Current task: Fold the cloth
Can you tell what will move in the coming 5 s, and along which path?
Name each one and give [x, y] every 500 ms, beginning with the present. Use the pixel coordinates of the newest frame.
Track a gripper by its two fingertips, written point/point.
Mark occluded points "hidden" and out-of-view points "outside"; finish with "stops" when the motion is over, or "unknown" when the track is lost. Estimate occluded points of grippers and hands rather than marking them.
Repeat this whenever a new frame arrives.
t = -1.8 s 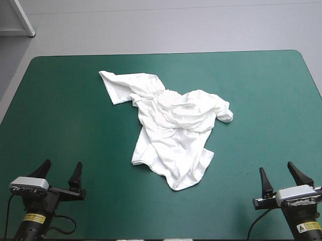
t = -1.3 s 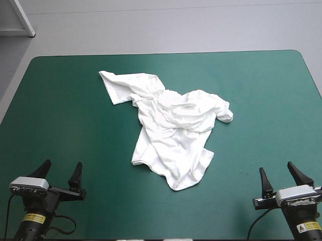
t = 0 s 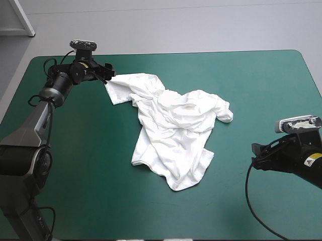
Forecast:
white T-shirt: [172, 124] [172, 124] [172, 124] [172, 124] [172, 124] [172, 123] [169, 115] [172, 84] [167, 62] [158, 68] [168, 119]
left gripper: [91, 68]/[111, 70] [102, 74]/[112, 75] [110, 79]/[113, 80] [110, 78]/[112, 79] [110, 77]/[112, 78] [109, 78]/[111, 79] [103, 56]/[105, 57] [72, 16]/[74, 16] [31, 0]/[33, 0] [9, 4]/[9, 5] [53, 28]/[56, 29]
right gripper: [253, 145]/[278, 145] [242, 143]/[263, 142] [231, 140]/[249, 138] [227, 131]/[239, 129] [222, 121]/[228, 120] [220, 110]/[222, 109] [228, 83]/[231, 83] [258, 32]/[261, 31] outside outside [251, 13]/[255, 12]

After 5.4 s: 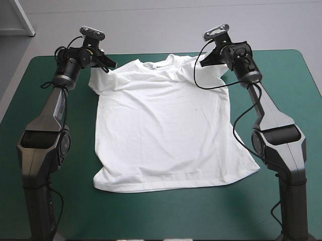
white T-shirt: [167, 125] [167, 125] [167, 125] [167, 125] [167, 125] [167, 125] [167, 125] [167, 125] [165, 108] [164, 88] [162, 68]
left gripper: [101, 62]/[103, 63] [95, 59]/[114, 66] [78, 51]/[99, 58] [83, 93]/[105, 101] [88, 136]/[111, 144] [94, 177]/[117, 186] [99, 180]/[113, 185] [105, 182]/[109, 184] [99, 143]/[102, 144] [92, 95]/[95, 96] [83, 46]/[86, 48]
right gripper: [213, 61]/[216, 60] [210, 64]/[227, 58] [225, 66]/[243, 60] [230, 97]/[250, 91] [236, 127]/[256, 121] [242, 157]/[262, 151] [242, 163]/[259, 157] [242, 169]/[257, 163] [244, 131]/[255, 127] [246, 85]/[253, 82] [249, 39]/[253, 37]

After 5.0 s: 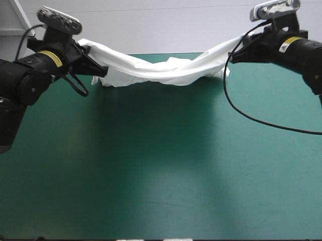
white T-shirt: [163, 69] [153, 51] [155, 92] [154, 48] [154, 19] [159, 56] [162, 90] [163, 115] [166, 131] [166, 136] [166, 136]
left gripper: [85, 48]/[88, 50] [34, 0]/[39, 0] [11, 0]/[15, 0] [42, 0]/[46, 0] [72, 11]/[75, 11] [92, 68]/[94, 69] [103, 123]/[106, 124] [89, 168]/[91, 169] [88, 187]/[95, 190] [80, 182]/[101, 192] [83, 141]/[103, 149]
right gripper: [249, 40]/[252, 39] [269, 0]/[273, 0] outside outside [243, 10]/[246, 9] [231, 60]/[234, 59] [226, 111]/[229, 110] [245, 165]/[247, 164] [249, 190]/[256, 188] [250, 193]/[270, 188] [250, 179]/[270, 172]

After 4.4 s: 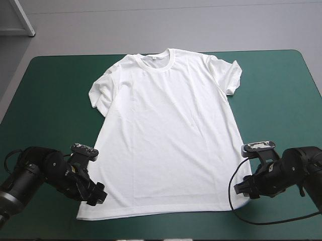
white T-shirt: [166, 136] [166, 136] [166, 136] [166, 136] [166, 136] [166, 136] [166, 136] [166, 135] [167, 124] [168, 87] [171, 57]
left gripper: [80, 191]/[100, 201] [82, 150]/[102, 158] [88, 118]/[107, 123] [98, 108]/[109, 111] [104, 109]/[107, 110] [104, 109]/[107, 110] [104, 109]/[107, 110] [103, 107]/[105, 108] [89, 82]/[92, 83] [65, 33]/[68, 34] [40, 1]/[44, 2]
right gripper: [250, 196]/[270, 191] [250, 182]/[270, 176] [250, 173]/[270, 166] [248, 160]/[268, 154] [241, 136]/[260, 131] [231, 120]/[247, 116] [223, 105]/[234, 102] [223, 100]/[226, 100] [227, 78]/[230, 78] [243, 32]/[246, 31] [263, 0]/[266, 0]

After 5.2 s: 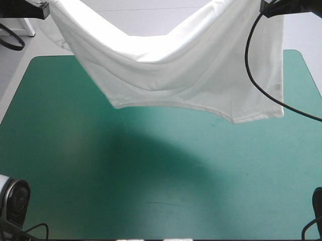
white T-shirt: [174, 63] [173, 93] [168, 105] stops
left gripper: [26, 0]/[30, 0] [61, 26]/[64, 28] [107, 67]/[112, 68] [93, 49]/[110, 53] [115, 91]/[136, 98] [109, 134]/[131, 143] [112, 145]/[128, 151] [115, 157]/[125, 159] [118, 158]/[124, 160] [120, 158]/[125, 159] [122, 158]/[125, 159]
right gripper: [269, 0]/[273, 0] [239, 12]/[242, 11] [210, 59]/[216, 57] [215, 52]/[232, 49] [238, 99]/[255, 94] [236, 102]/[254, 97] [236, 101]/[254, 97] [236, 101]/[254, 96] [234, 104]/[248, 101] [232, 109]/[241, 106] [230, 113]/[234, 112]

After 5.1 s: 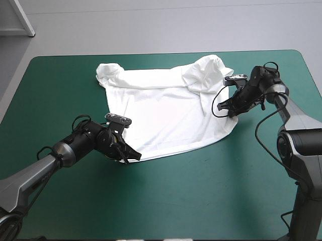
white T-shirt: [169, 105] [167, 88] [164, 61] [167, 66] [172, 92] [163, 65] [161, 27] [160, 50] [161, 86] [162, 115] [162, 133]
left gripper: [122, 158]/[125, 159] [114, 105]/[117, 107] [77, 38]/[81, 40] [23, 3]/[25, 3] [10, 0]/[10, 0] [51, 0]/[55, 0] [68, 1]/[72, 1] [94, 36]/[97, 37] [96, 106]/[99, 107] [83, 158]/[85, 159] [75, 189]/[77, 190]
right gripper: [230, 114]/[232, 113] [230, 76]/[232, 75] [247, 25]/[251, 24] outside outside outside outside [237, 43]/[240, 42] [235, 112]/[237, 111] [245, 166]/[248, 165] [251, 199]/[254, 198]

